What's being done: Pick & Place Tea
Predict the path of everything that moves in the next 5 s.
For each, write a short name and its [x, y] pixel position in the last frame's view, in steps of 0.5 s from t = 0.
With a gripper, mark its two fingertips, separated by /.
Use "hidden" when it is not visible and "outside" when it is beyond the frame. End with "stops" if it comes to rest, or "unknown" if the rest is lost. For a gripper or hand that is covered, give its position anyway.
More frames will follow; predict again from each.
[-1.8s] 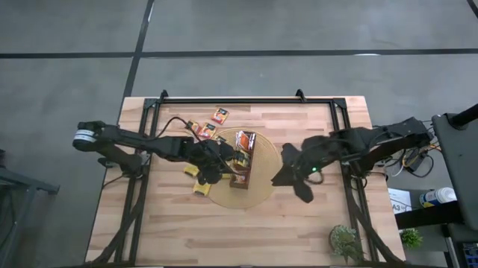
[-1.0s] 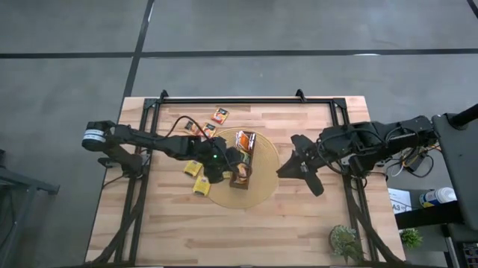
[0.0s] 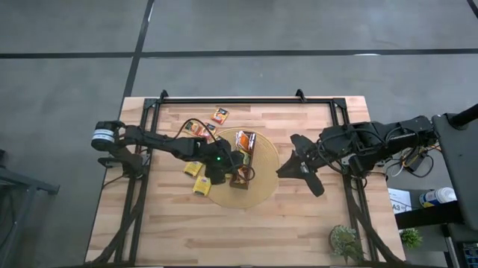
robot's left gripper: [239, 173]/[239, 173] [240, 173]/[240, 173] [242, 172]/[239, 173] [242, 171]/[238, 172] [239, 164]/[236, 166] [233, 165]/[229, 167] [232, 158]/[230, 160] [223, 142]/[223, 148] [208, 120]/[214, 132] [188, 107]/[197, 112] [185, 111]/[194, 116]
robot's right gripper: [279, 176]/[278, 173] [278, 175]/[278, 172] [278, 175]/[277, 172] [278, 175]/[277, 172] [278, 175]/[277, 172] [278, 175]/[277, 172] [277, 172]/[277, 170] [274, 164]/[274, 161] [274, 163]/[274, 160] [273, 160]/[273, 157] [273, 150]/[274, 148]

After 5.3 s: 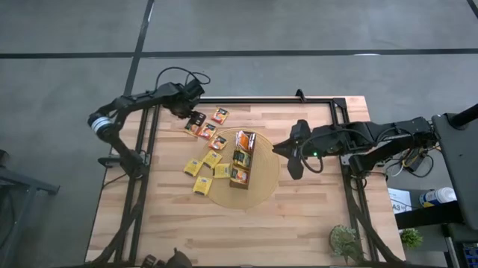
orange tea packet: [192, 128] [192, 128] [192, 128] [192, 128] [192, 125] [195, 126] [203, 136] [208, 142] hidden hidden hidden
robot's left gripper: [185, 115]/[193, 120] [182, 118]/[191, 123] [183, 122]/[191, 127] [190, 124]/[191, 124] [189, 121]/[189, 121] [191, 118]/[191, 118] [201, 134]/[201, 134] [215, 150]/[215, 150] [226, 157]/[226, 157] [232, 159]/[232, 159] [228, 169]/[228, 169]
robot's right gripper: [273, 150]/[274, 148] [274, 151]/[275, 149] [274, 151]/[275, 149] [274, 151]/[275, 149] [274, 151]/[275, 149] [278, 153]/[278, 150] [281, 153]/[282, 151] [283, 153]/[284, 150] [287, 153]/[287, 151] [293, 153]/[293, 151] [294, 149]/[294, 147]

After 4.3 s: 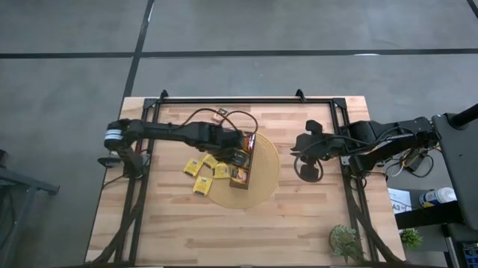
robot's left gripper: [232, 158]/[232, 158] [232, 165]/[232, 165] [229, 171]/[229, 171] [225, 167]/[225, 167] [230, 168]/[230, 168] [238, 169]/[238, 169] [236, 169]/[236, 169] [236, 174]/[236, 174] [235, 172]/[236, 172] [232, 169]/[234, 170] [231, 168]/[235, 169]

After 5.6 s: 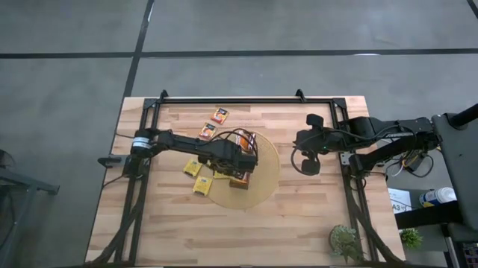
robot's left gripper: [221, 167]/[224, 168] [233, 170]/[236, 171] [233, 168]/[237, 170] [231, 172]/[235, 173] [237, 172]/[240, 173] [245, 171]/[248, 172] [248, 171]/[251, 172] [240, 166]/[244, 167] [233, 168]/[234, 169] [233, 171]/[233, 171] [237, 172]/[237, 172]

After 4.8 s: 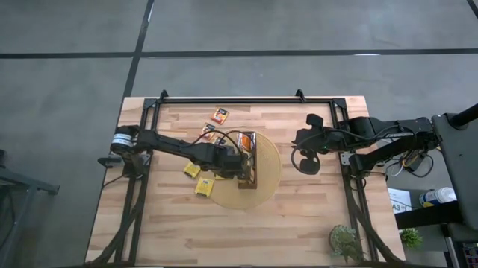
robot's left gripper: [234, 172]/[234, 172] [238, 172]/[238, 172] [243, 171]/[243, 171] [249, 170]/[249, 170] [252, 169]/[252, 169] [255, 168]/[255, 168] [236, 147]/[236, 147] [223, 134]/[231, 137] [211, 119]/[219, 128] [202, 114]/[207, 122] [203, 119]/[207, 128]

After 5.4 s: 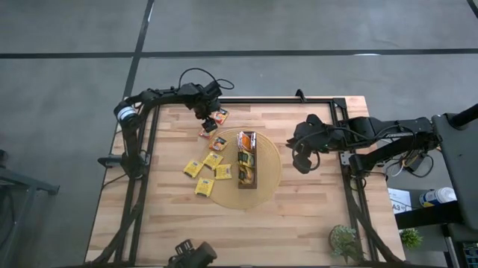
orange tea packet: [208, 131] [208, 130] [213, 125] [218, 120] [225, 115] [235, 131] [243, 141] [250, 145] [251, 145] [252, 147] [254, 152]
robot's left gripper: [205, 116]/[210, 125] [204, 121]/[209, 129] [206, 124]/[206, 124] [212, 112]/[212, 112] [219, 110]/[219, 110] [228, 132]/[228, 132] [233, 142]/[233, 142] [243, 140]/[243, 140] stops
robot's right gripper: [286, 145]/[287, 142] [286, 145]/[287, 142] [286, 143]/[287, 141] [287, 144]/[288, 141] [292, 145]/[293, 142] [294, 145]/[294, 143] [282, 149]/[283, 145] [272, 150]/[275, 142] [257, 150]/[261, 143] [248, 150]/[252, 145] [250, 148]/[250, 148]

